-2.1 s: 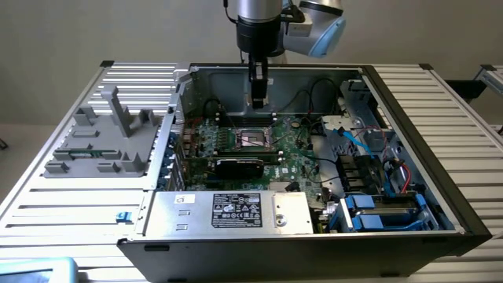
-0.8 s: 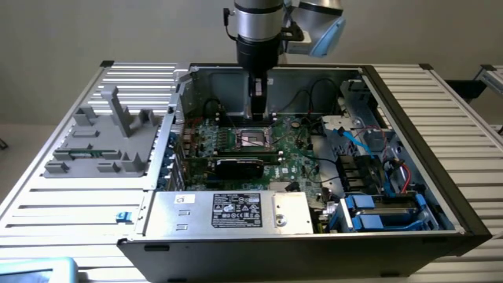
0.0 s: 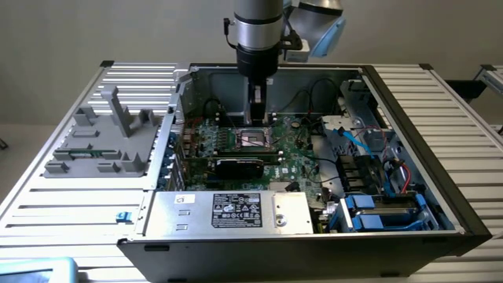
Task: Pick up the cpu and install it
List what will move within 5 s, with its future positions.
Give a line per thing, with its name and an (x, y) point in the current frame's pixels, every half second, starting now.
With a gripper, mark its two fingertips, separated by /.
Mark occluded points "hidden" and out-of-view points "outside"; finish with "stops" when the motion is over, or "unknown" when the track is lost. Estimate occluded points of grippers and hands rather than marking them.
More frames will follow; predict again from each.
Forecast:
square silver CPU: (255, 119) (255, 123) (254, 126) (254, 128) (253, 129) (253, 129) (253, 131) stops
gripper: (257, 126)/(257, 111) (257, 129)/(256, 115) (256, 132)/(255, 118) (254, 134)/(254, 119) (255, 134)/(254, 120) (254, 134)/(254, 120) (255, 136)/(254, 122) stops

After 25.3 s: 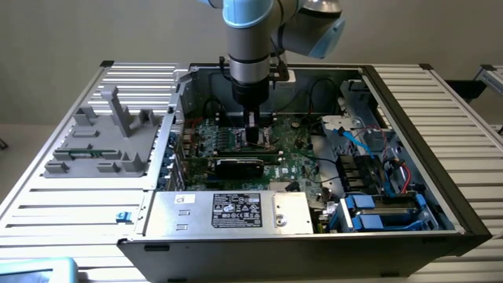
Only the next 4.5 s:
gripper: (253, 145)/(252, 129) (252, 144)/(251, 128) (251, 143)/(251, 127) (251, 141)/(251, 125) (251, 136)/(251, 120) (251, 131)/(250, 115) (251, 125)/(250, 109) (251, 122)/(250, 105) (252, 119)/(252, 103) (255, 118)/(254, 102)

